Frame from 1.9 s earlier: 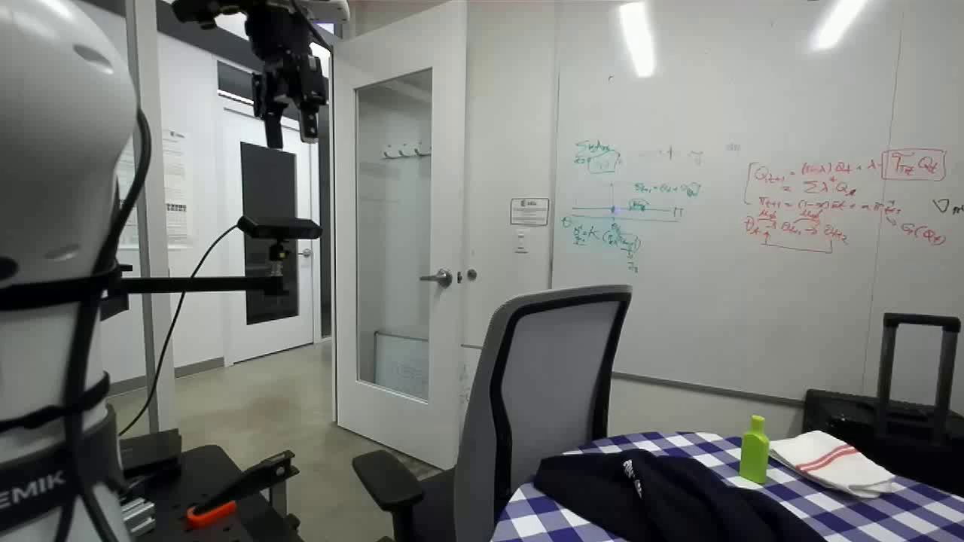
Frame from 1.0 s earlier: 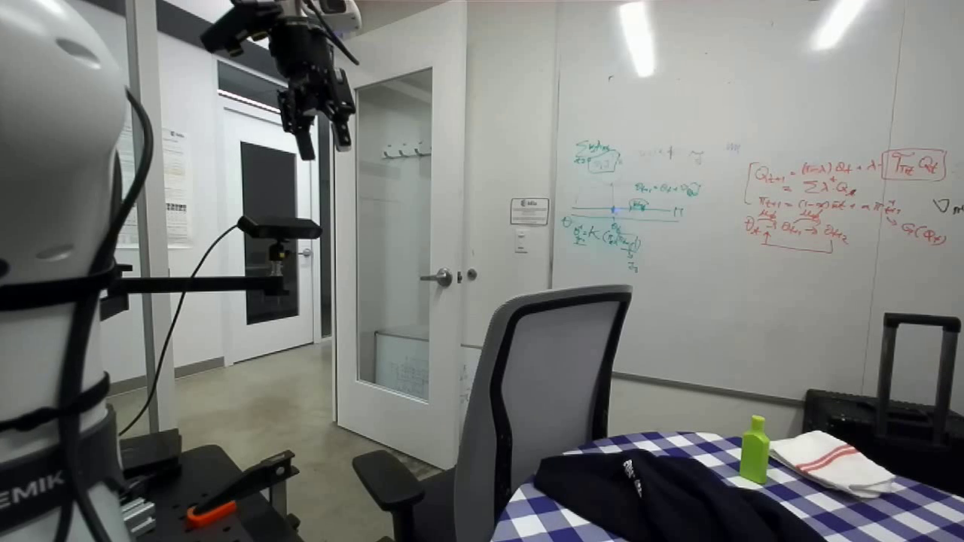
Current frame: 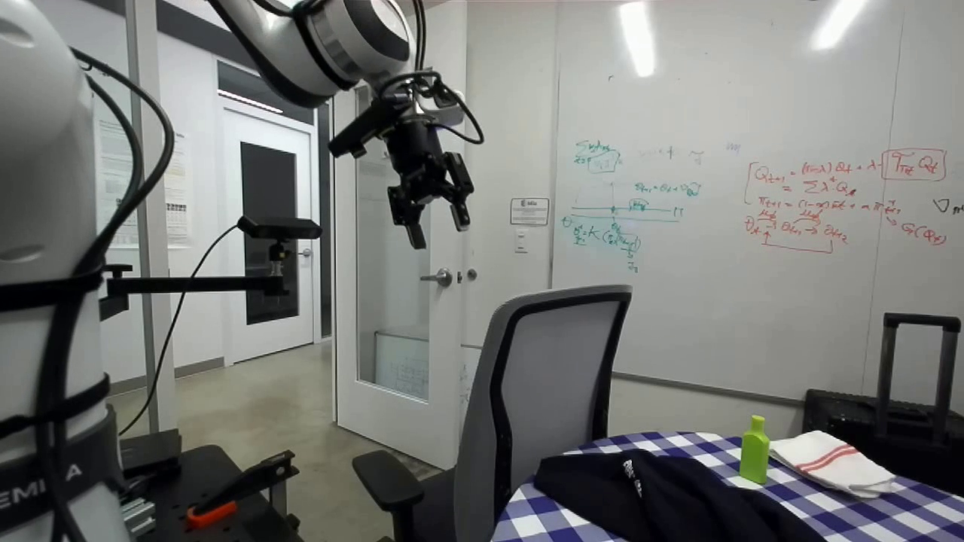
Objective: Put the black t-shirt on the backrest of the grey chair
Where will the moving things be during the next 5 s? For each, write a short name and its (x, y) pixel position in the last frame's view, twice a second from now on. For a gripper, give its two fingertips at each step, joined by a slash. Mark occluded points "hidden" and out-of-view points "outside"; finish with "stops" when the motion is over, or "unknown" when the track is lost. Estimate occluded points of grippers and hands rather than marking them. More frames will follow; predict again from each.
gripper: (464, 230)/(424, 247) (537, 276)/(490, 301) (571, 338)/(522, 352) (602, 369)/(556, 378) (624, 418)/(578, 422) (642, 450)/(596, 449) (645, 479)/(600, 475) (646, 492)/(612, 488) (640, 494)/(632, 493) (636, 492)/(634, 491) (640, 476)/(637, 475)

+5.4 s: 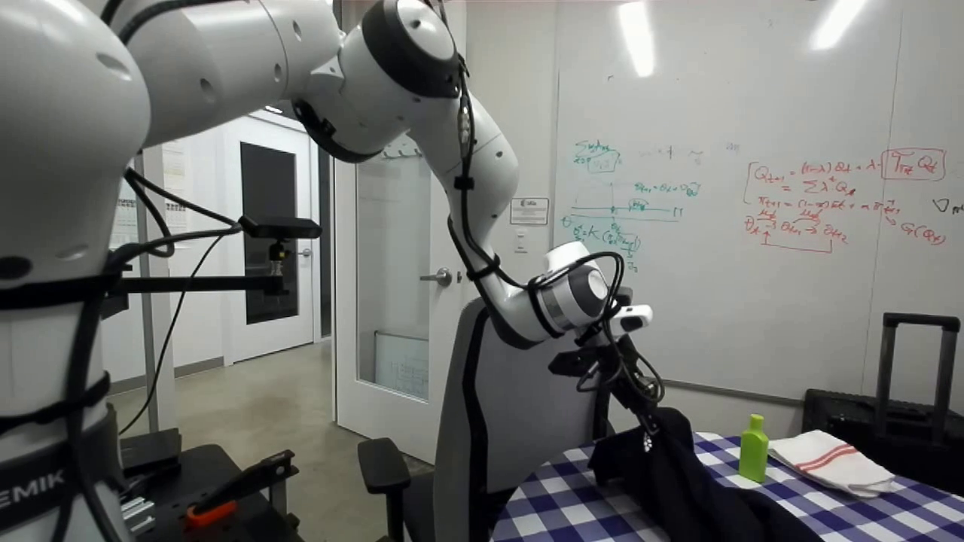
black t-shirt: (693, 491) (692, 464) (665, 418) (605, 328) (586, 315) (578, 324) (583, 338) stops
gripper: (652, 430)/(650, 430) (655, 355)/(653, 355) (640, 236)/(638, 237) (595, 155)/(593, 156) (532, 152)/(530, 153) (514, 218)/(512, 218) (523, 267)/(521, 267) (521, 290)/(505, 293) (542, 263)/(512, 269) (574, 257)/(538, 266) (588, 264)/(546, 273)

